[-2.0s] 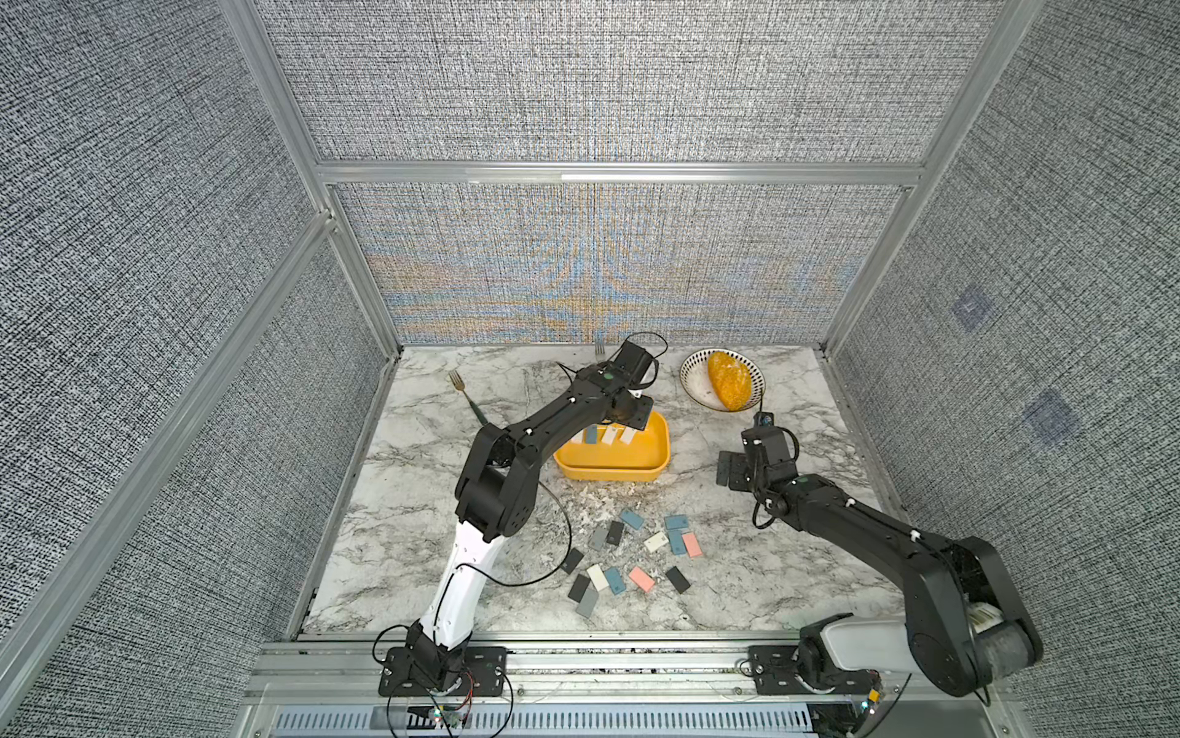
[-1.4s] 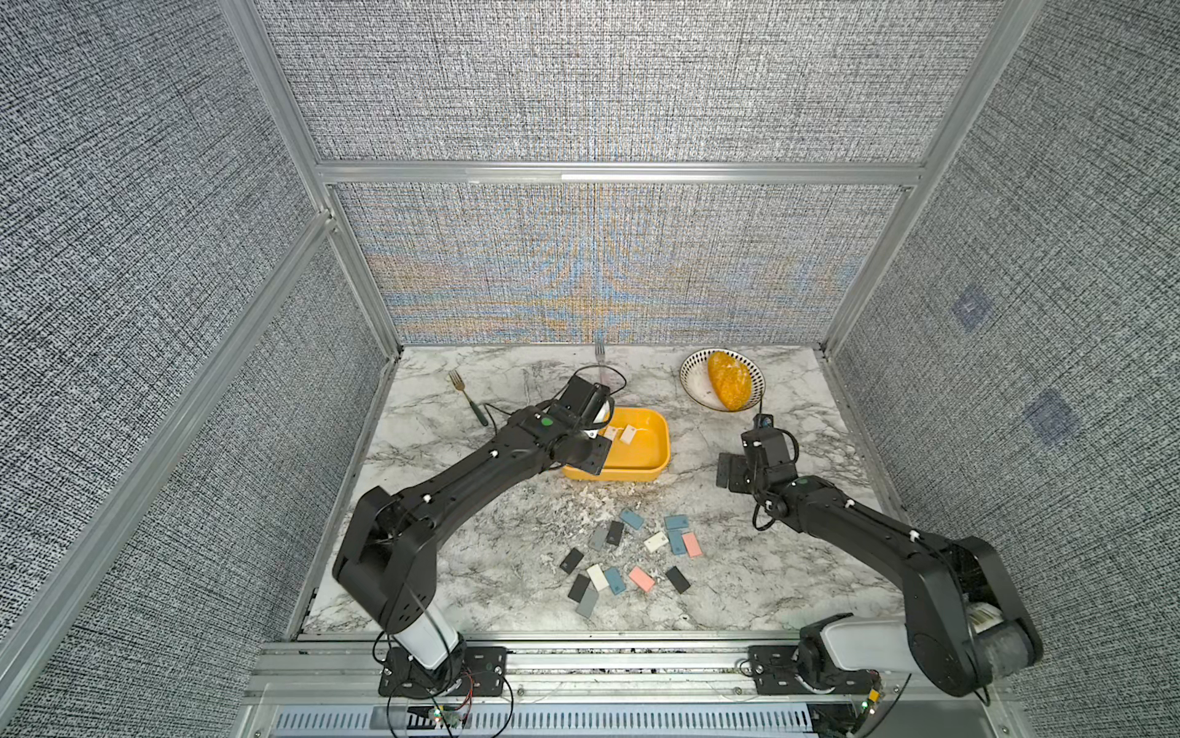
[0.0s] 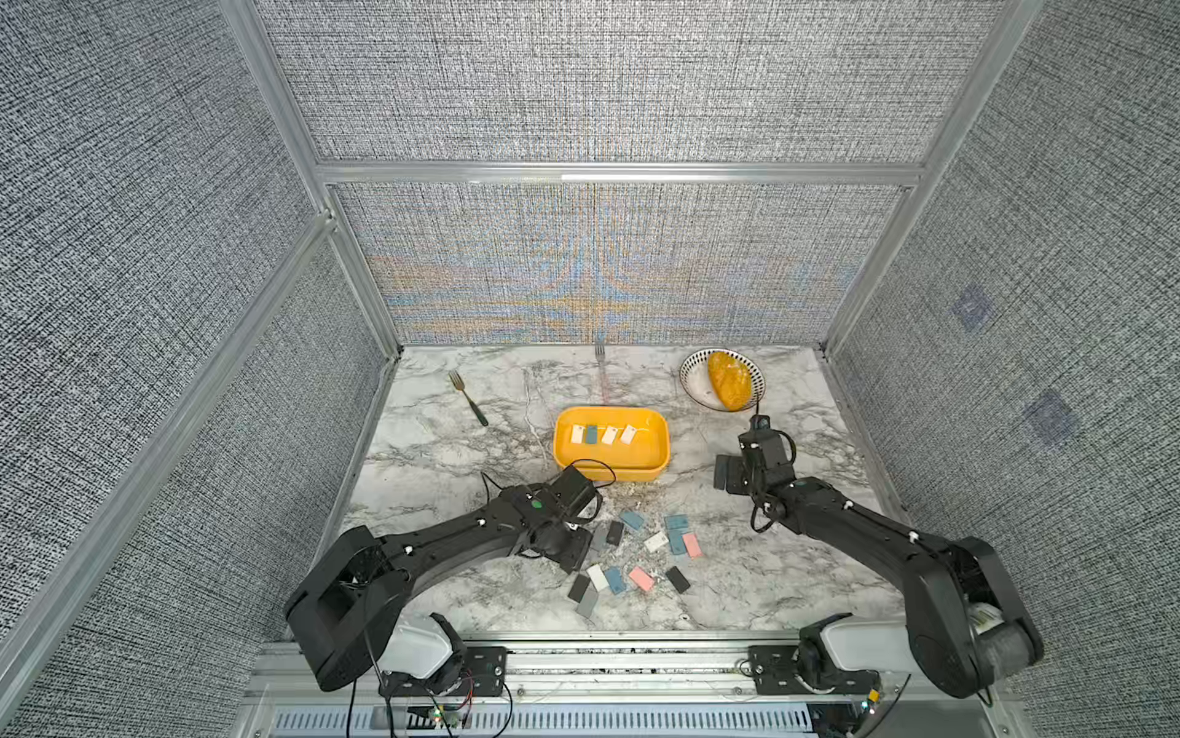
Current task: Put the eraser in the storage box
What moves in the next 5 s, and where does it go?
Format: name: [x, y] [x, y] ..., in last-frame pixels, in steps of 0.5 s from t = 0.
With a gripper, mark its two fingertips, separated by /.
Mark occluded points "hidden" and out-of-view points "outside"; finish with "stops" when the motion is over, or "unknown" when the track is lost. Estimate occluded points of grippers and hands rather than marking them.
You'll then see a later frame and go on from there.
left gripper: [584, 544]/[573, 566] [584, 548]/[573, 568] [586, 550]/[577, 566] [586, 551]/[578, 565] [586, 552]/[579, 565] [591, 521]/[584, 535] [595, 491]/[589, 505] [601, 457]/[596, 471] [622, 428]/[617, 442] [640, 417]/[635, 432] [651, 415]/[645, 430]

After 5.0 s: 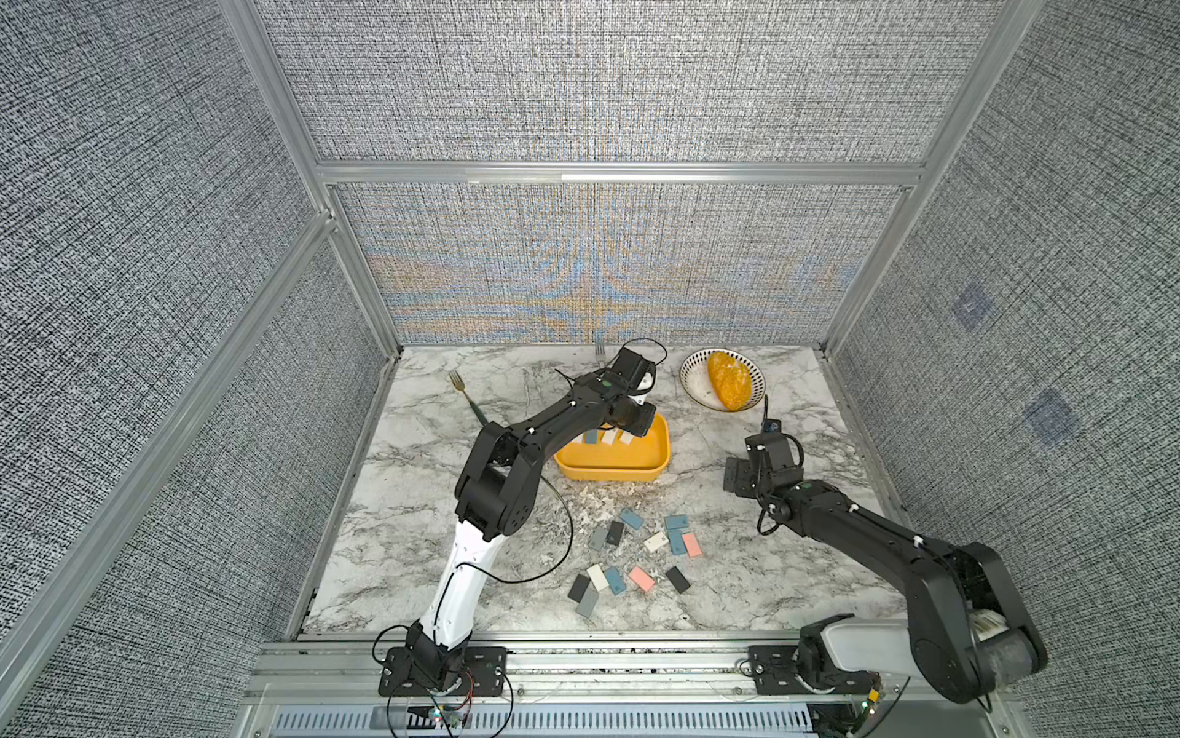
left gripper: [651, 415]/[645, 430] [655, 415]/[649, 430] [656, 418]/[650, 432] [655, 421]/[649, 434] [655, 419]/[649, 434] [657, 406]/[650, 424] [651, 376]/[645, 397] [634, 386]/[629, 408] [620, 394]/[614, 416] [611, 402]/[605, 424] [608, 404]/[602, 427]
right gripper: [723, 485]/[725, 465] [723, 485]/[725, 465] [723, 487]/[725, 467] [723, 487]/[725, 467] [723, 487]/[725, 467] [716, 492]/[718, 471] [684, 517]/[682, 494] [673, 561]/[671, 539] [676, 568]/[681, 548] [673, 562]/[689, 547] [676, 560]/[694, 548]

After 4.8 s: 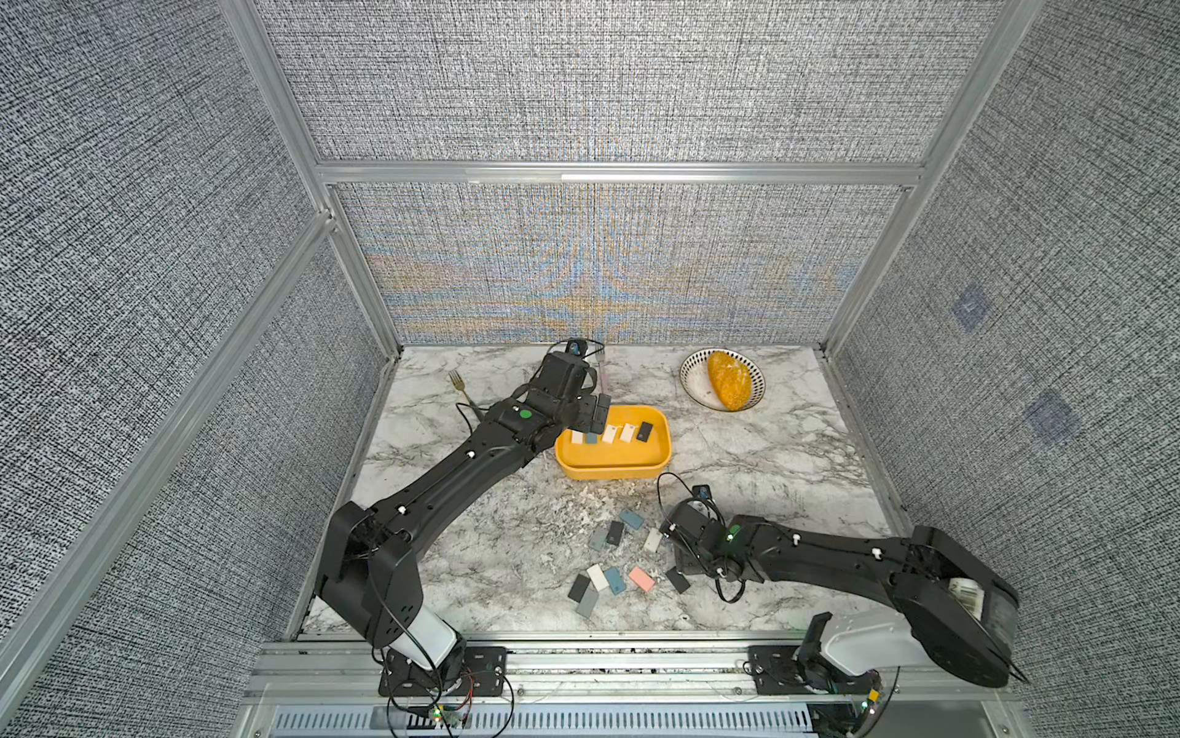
left gripper: [608, 404]/[603, 426] [607, 405]/[601, 427] [605, 406]/[599, 428] [603, 406]/[597, 428] [601, 408]/[596, 430] [599, 402]/[594, 424] [571, 386]/[569, 408] [542, 369]/[544, 391] stops
right gripper: [675, 561]/[693, 548] [678, 558]/[696, 548] [682, 555]/[699, 548] [678, 550]/[693, 544] [677, 550]/[691, 544] [682, 542]/[695, 537] [643, 498]/[655, 493] [603, 454]/[616, 448] [591, 458]/[604, 452] stops

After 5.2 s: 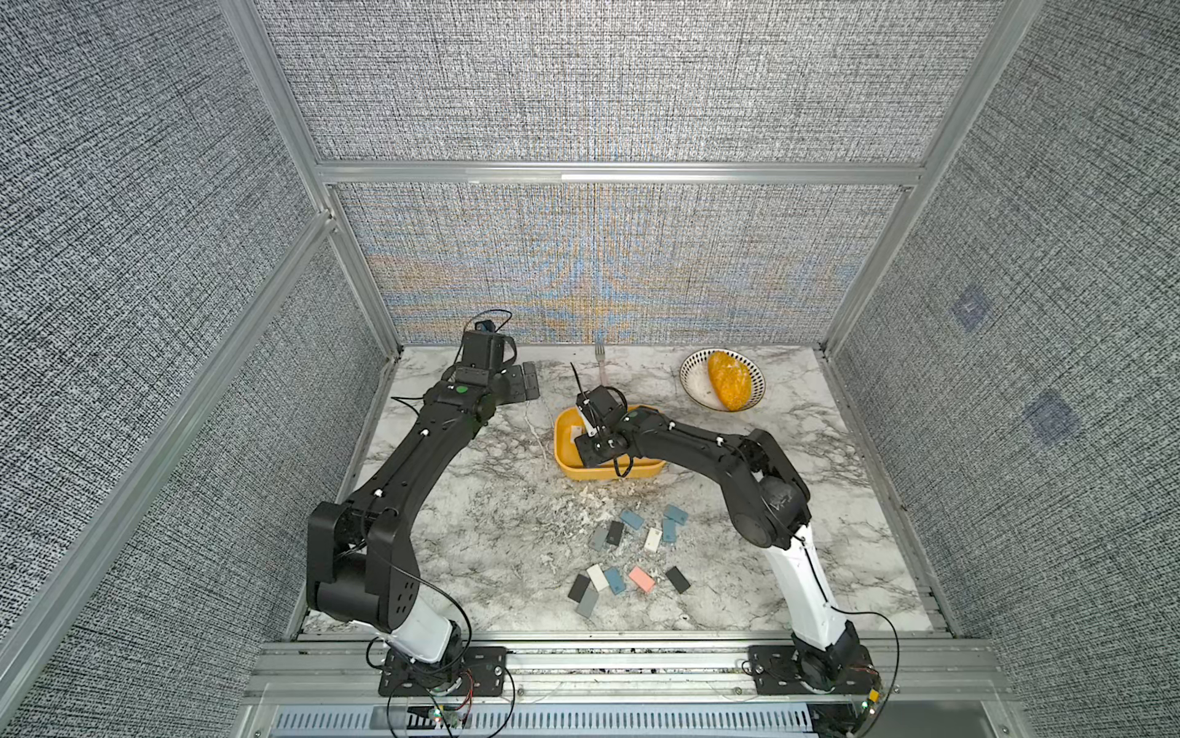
right gripper: [583, 459]/[599, 452] [579, 454]/[597, 446] [625, 489]/[643, 482] [659, 542]/[677, 535] [670, 585]/[689, 576] [670, 595]/[687, 586] [667, 594]/[682, 586] [663, 577]/[676, 570] [643, 521]/[655, 515] [614, 471]/[626, 465] [601, 461]/[614, 455]

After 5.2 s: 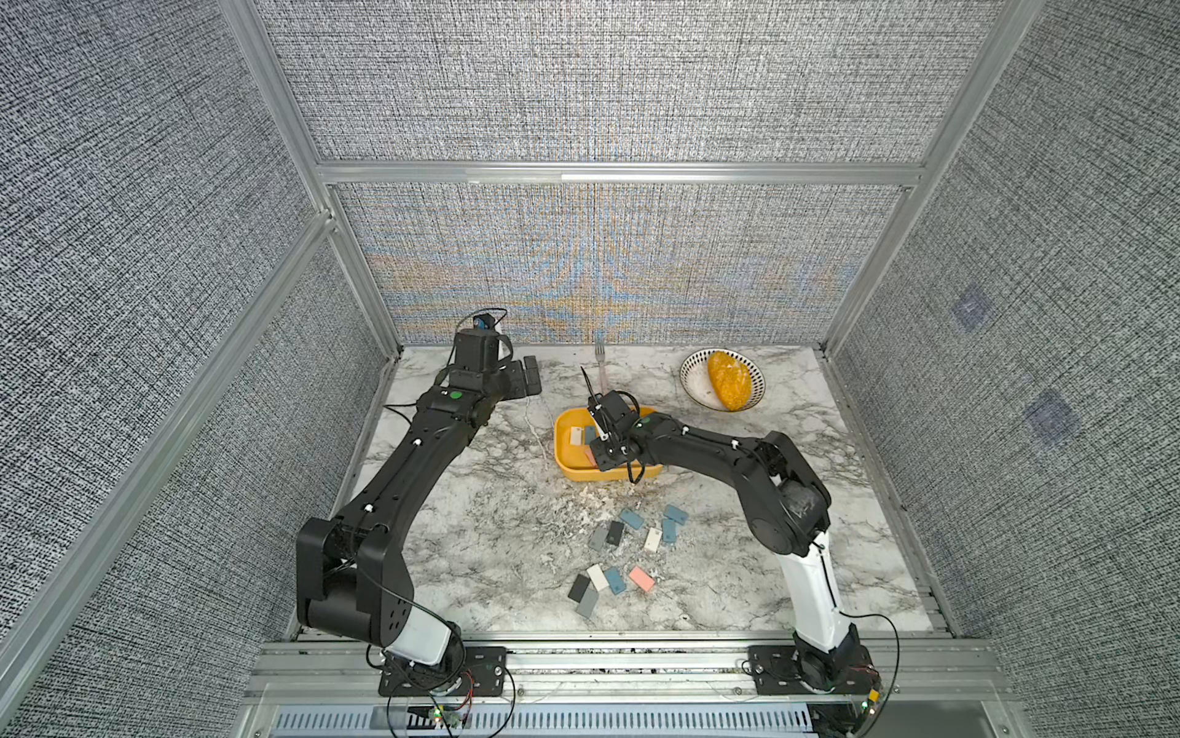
right gripper: [599, 463]/[612, 458] [598, 462]/[611, 456] [596, 461]/[611, 455] [600, 460]/[617, 453] [626, 485]/[644, 477] [653, 527]/[671, 521] [663, 555]/[682, 550] [659, 557]/[677, 553] [658, 548]/[673, 545] [657, 539]/[670, 536] [642, 500]/[654, 496]

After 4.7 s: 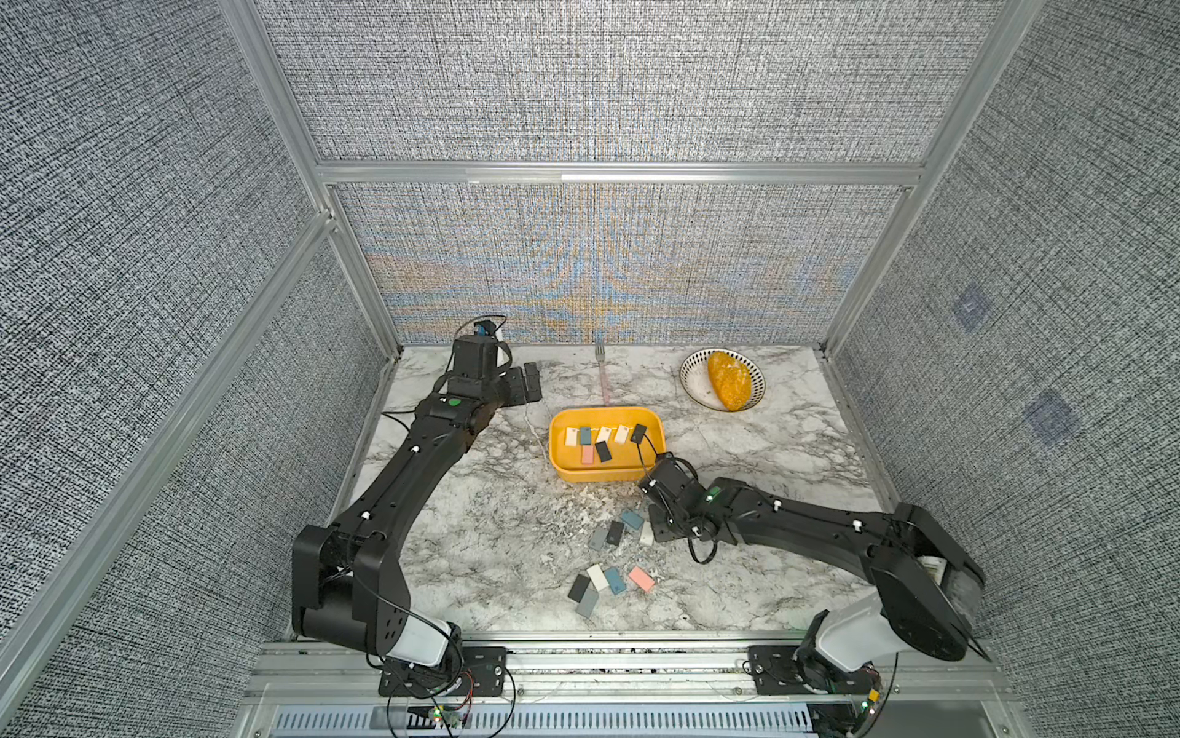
left gripper: [538, 373]/[540, 395] [537, 359]/[540, 381] stops
right gripper: [655, 535]/[667, 531] [633, 477]/[646, 473] [622, 462]/[635, 457] [618, 459]/[631, 454] [617, 459]/[631, 453] [616, 459]/[632, 452] [618, 448]/[634, 441] [656, 507]/[673, 498] [664, 523]/[681, 512] stops

